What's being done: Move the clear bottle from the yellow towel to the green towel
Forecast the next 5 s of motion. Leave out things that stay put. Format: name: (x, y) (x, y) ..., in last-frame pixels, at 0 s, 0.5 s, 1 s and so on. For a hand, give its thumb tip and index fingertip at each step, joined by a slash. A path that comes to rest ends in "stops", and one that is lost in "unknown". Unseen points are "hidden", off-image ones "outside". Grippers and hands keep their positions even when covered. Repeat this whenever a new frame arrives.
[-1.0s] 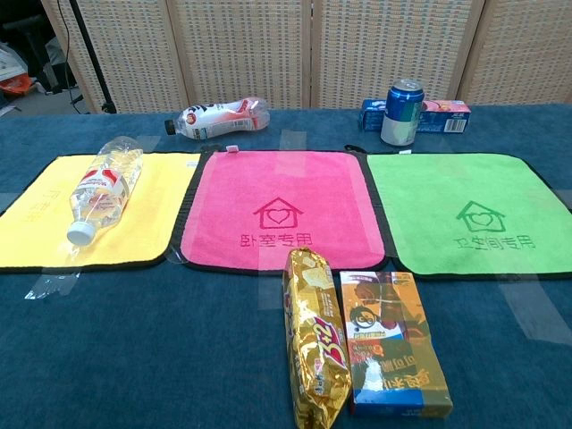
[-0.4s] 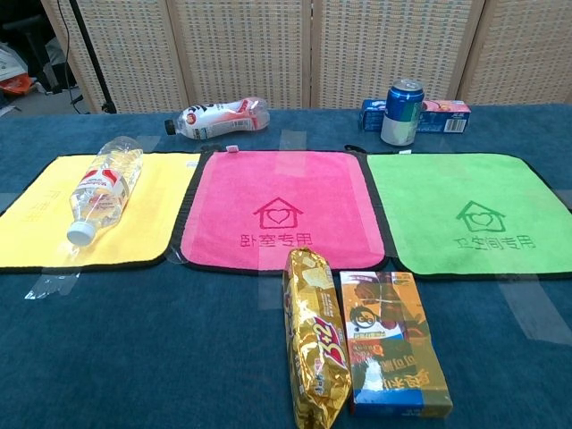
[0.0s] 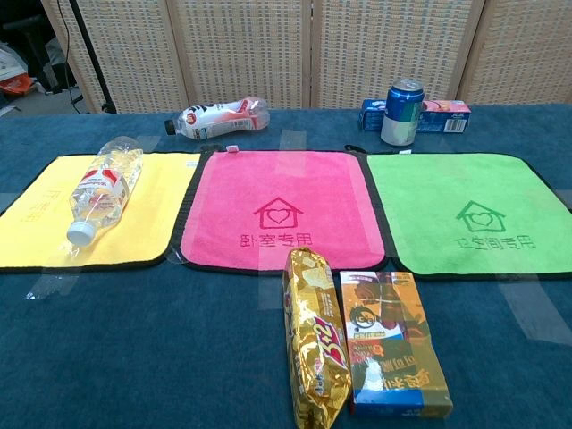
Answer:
clear bottle with white cap: (105, 188) (105, 188) (105, 188) (128, 188) (183, 190) (252, 194) (276, 197) stops
left robot hand: outside (17, 145)/(43, 133) (57, 145)/(75, 138) (107, 145)/(118, 139) (173, 146)/(174, 142) (247, 149)/(241, 146) (256, 126)/(244, 112) (196, 95)/(171, 42) outside outside outside

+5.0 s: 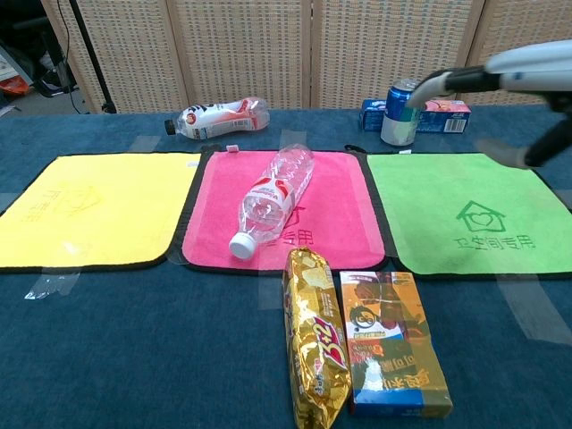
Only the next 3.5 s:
clear bottle with white cap: (274, 197) (274, 197) (274, 197) (276, 196) (333, 190) (418, 185) (482, 188) (475, 187)
right robot hand: (478, 145)/(409, 105) (245, 132)/(210, 152) (215, 161)/(196, 174) (242, 186)/(230, 198) (307, 187)/(305, 202) (397, 169)/(399, 189) (458, 164)/(459, 185) (529, 120)/(447, 34)

